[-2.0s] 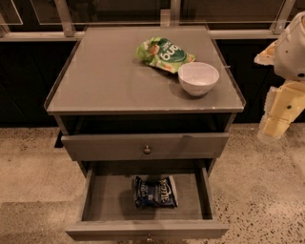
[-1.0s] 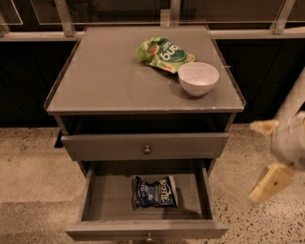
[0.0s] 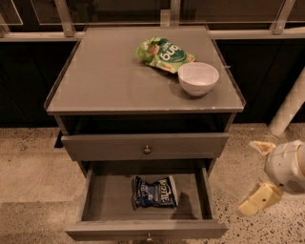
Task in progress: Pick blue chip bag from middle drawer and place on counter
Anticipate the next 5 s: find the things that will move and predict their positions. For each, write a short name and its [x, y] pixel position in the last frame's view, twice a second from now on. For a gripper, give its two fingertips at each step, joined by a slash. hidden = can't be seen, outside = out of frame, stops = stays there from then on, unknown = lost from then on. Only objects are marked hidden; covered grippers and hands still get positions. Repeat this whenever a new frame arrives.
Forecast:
robot gripper: [250, 143]/[240, 212] [242, 162]/[221, 219] [238, 163]/[213, 213] [226, 167]/[200, 214] [214, 171]/[188, 214] [201, 172]/[176, 212] [188, 170]/[163, 207] [179, 171]/[154, 206] [173, 173]/[147, 207] [168, 176]/[143, 208] [163, 180]/[142, 205]

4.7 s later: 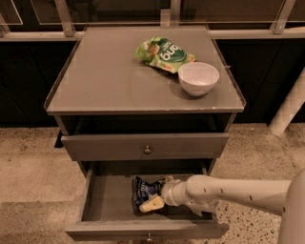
blue chip bag: [155, 193] [153, 194] [151, 193] [151, 191] [155, 184] [152, 177] [147, 171] [144, 167] [136, 147] [127, 125] [118, 107]
robot gripper: [166, 177]/[141, 209] [161, 181]/[143, 203] [158, 183]/[145, 198] [158, 182]/[148, 194] [163, 175]/[154, 187] [162, 166]/[155, 181] [158, 156]/[152, 174] [156, 151]/[149, 170] [146, 130]/[140, 149] [133, 107]/[128, 127] [120, 89]/[115, 108]

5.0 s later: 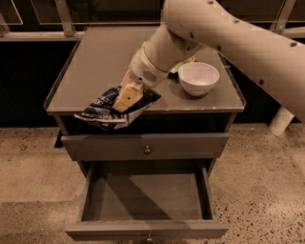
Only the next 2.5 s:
blue chip bag: [118, 107] [122, 88] [134, 79] [144, 78] [144, 81] [144, 83]
robot gripper: [120, 89]/[115, 108] [123, 72]/[118, 88] [135, 65]/[130, 80] [145, 63]/[140, 79] [145, 62]/[138, 81] [145, 61]/[137, 83]

